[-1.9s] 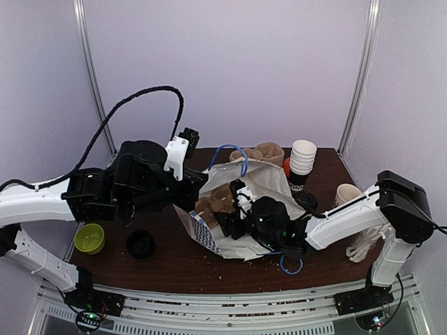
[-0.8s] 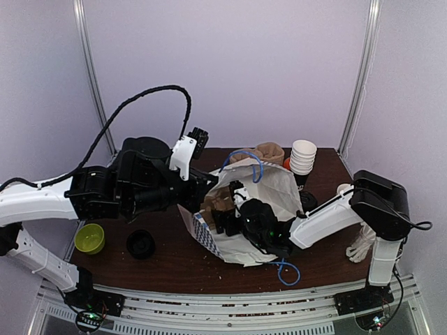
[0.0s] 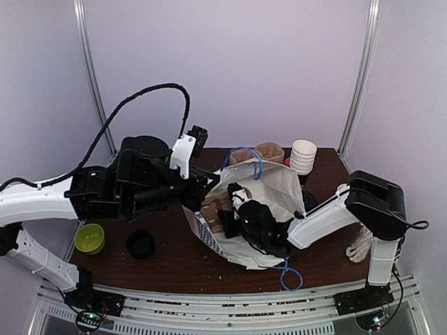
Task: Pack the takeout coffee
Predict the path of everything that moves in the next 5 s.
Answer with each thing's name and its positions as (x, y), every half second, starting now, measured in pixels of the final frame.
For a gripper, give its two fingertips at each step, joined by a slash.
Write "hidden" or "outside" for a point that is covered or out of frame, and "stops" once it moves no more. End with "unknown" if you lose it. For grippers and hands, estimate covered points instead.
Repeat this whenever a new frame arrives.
blue checkered paper bag: (243, 213) (241, 212) (239, 212) (239, 212) (239, 213) (238, 212) (237, 213) (235, 214) (232, 211) stops
robot's left gripper: (218, 178)/(218, 178) (209, 179)/(209, 179) (208, 177)/(208, 177) (208, 178)/(208, 178) (210, 181)/(210, 181) (210, 180)/(210, 180) (213, 183)/(213, 183) (217, 187)/(217, 187) (212, 189)/(212, 189) (198, 182)/(198, 182) (196, 194)/(196, 194)
robot's right gripper: (220, 211)/(229, 209) (226, 207)/(233, 205) (217, 212)/(227, 208) (216, 214)/(227, 210) (220, 210)/(225, 208) (224, 201)/(228, 200) (221, 202)/(225, 201) (218, 201)/(226, 200) (214, 209)/(231, 204) (221, 217)/(239, 204) (277, 189)/(291, 177)

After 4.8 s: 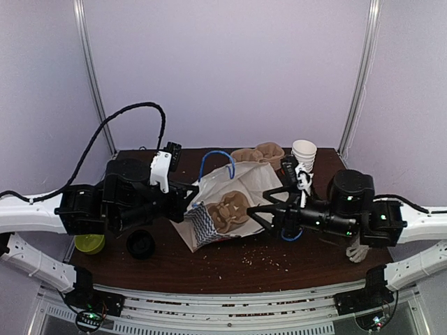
blue checkered paper bag: (228, 206) (242, 213) (243, 210) (244, 215) (246, 214) (242, 210) (237, 210) (236, 211) (237, 204) (241, 208) (243, 209)
brown pulp cup carrier: (225, 213) (235, 223) (242, 220) (237, 216) (236, 222) (231, 219) (226, 212) (225, 211) (226, 208) (222, 206) (220, 202)
robot's left gripper: (197, 189)/(197, 189) (203, 189)/(203, 189) (206, 182)/(206, 182) (206, 187)/(206, 187) (210, 197)/(210, 197) (201, 168)/(201, 168) (207, 190)/(207, 190) (210, 183)/(210, 183) (208, 179)/(208, 179) (210, 184)/(210, 184) (213, 185)/(213, 185)
robot's right gripper: (249, 210)/(264, 195) (280, 189)/(302, 179) (279, 205)/(301, 193) (293, 209)/(298, 207) (286, 216)/(302, 208) (297, 168)/(306, 160) (264, 224)/(273, 217) (251, 207)/(262, 200) (233, 213)/(243, 207) (225, 216)/(237, 211) (216, 215)/(233, 210)

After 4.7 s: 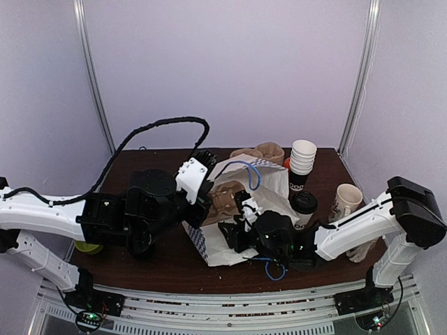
blue checkered paper bag: (242, 209) (243, 209) (246, 212) (250, 216) (249, 216) (250, 219) (252, 220) (252, 219) stops
brown pulp cup carrier: (219, 204) (221, 201) (223, 205) (227, 211) stops
robot's left gripper: (211, 184)/(211, 184) (216, 186)/(216, 186) (219, 189)/(219, 189) (221, 192)/(221, 192) (229, 199)/(229, 199) (229, 199)/(229, 199) (229, 194)/(229, 194) (233, 196)/(233, 196) (234, 196)/(234, 196) (225, 193)/(225, 193) (227, 197)/(227, 197)
robot's right gripper: (220, 224)/(235, 218) (212, 210)/(229, 206) (210, 203)/(227, 200) (230, 218)/(246, 214) (224, 211)/(239, 209) (228, 211)/(233, 210) (230, 205)/(235, 204) (224, 207)/(230, 206) (219, 212)/(236, 209) (224, 222)/(242, 216) (225, 224)/(229, 222)

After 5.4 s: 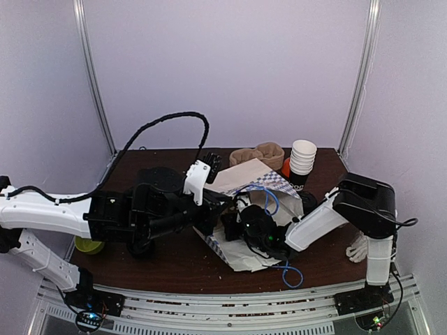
blue checkered paper bag: (249, 214) (251, 206) (252, 211) (250, 215) (249, 217) (249, 219) (249, 219) (250, 219) (249, 218) (247, 220) (233, 190)
robot's left gripper: (231, 201)/(231, 201) (234, 202)/(234, 202) (228, 197)/(228, 197) (227, 196)/(227, 196) (230, 199)/(230, 199) (225, 197)/(225, 197) (231, 199)/(231, 199) (232, 200)/(232, 200) (220, 192)/(220, 192) (213, 195)/(213, 195) (197, 167)/(197, 167)
robot's right gripper: (223, 216)/(227, 216) (225, 206)/(230, 206) (229, 212)/(241, 210) (219, 216)/(237, 210) (220, 212)/(228, 210) (232, 209)/(237, 208) (228, 200)/(234, 199) (218, 209)/(235, 205) (226, 214)/(245, 204) (264, 211)/(278, 197) (279, 182)/(300, 176)

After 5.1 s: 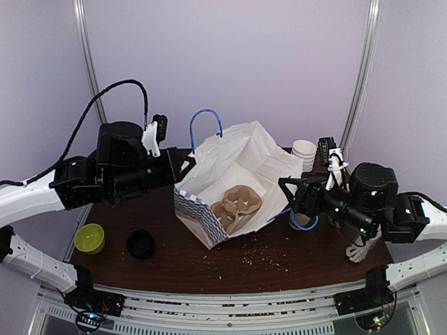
blue checkered paper bag: (232, 187) (216, 195) (203, 202) stops
robot's left gripper: (194, 162)/(194, 162) (184, 176)/(185, 175) (169, 180)/(188, 168) (148, 173)/(174, 163) (130, 177)/(156, 171) (132, 182)/(158, 178) (135, 184)/(162, 181) (138, 186)/(165, 183) (138, 188)/(165, 185) (138, 188)/(165, 185) (135, 186)/(162, 182)
robot's right gripper: (280, 181)/(302, 175) (291, 178)/(313, 176) (288, 180)/(316, 177) (292, 194)/(321, 190) (292, 197)/(319, 193) (293, 202)/(319, 197) (292, 203)/(317, 199) (291, 209)/(316, 204) (291, 212)/(316, 207) (289, 211)/(312, 207) (289, 205)/(312, 201)

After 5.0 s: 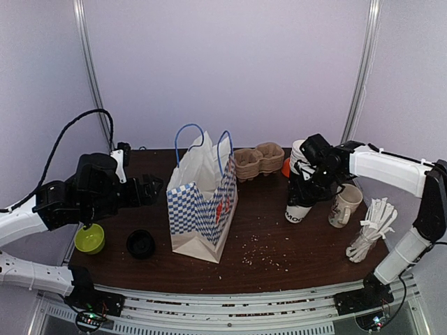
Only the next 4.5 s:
blue checkered paper bag: (203, 202) (203, 202) (203, 202) (203, 202) (204, 199) (205, 193) (211, 193) (220, 198) (231, 203) (234, 206)
brown pulp cup carrier: hidden hidden hidden hidden hidden (205, 214) (209, 216) (216, 220) (223, 223) (223, 223)
white coffee cup with black lid: (300, 205) (306, 179) (307, 155) (303, 144) (300, 134) (296, 125) (290, 136) (284, 163) (274, 169) (249, 194)
robot's left gripper: (135, 185)/(162, 182) (141, 153)/(169, 151) (170, 153)/(198, 157) (180, 157)/(199, 163) (183, 157)/(198, 163) (189, 160)/(189, 160) (207, 153)/(207, 153) (214, 163)/(214, 163) (224, 167)/(224, 167) (228, 165)/(228, 165)
robot's right gripper: (289, 203)/(312, 200) (301, 174)/(323, 172) (304, 152)/(325, 152) (300, 140)/(321, 141) (300, 135)/(321, 136) (295, 131)/(315, 132) (287, 119)/(307, 120) (281, 177)/(298, 167) (271, 171)/(290, 160) (241, 208)/(262, 192)

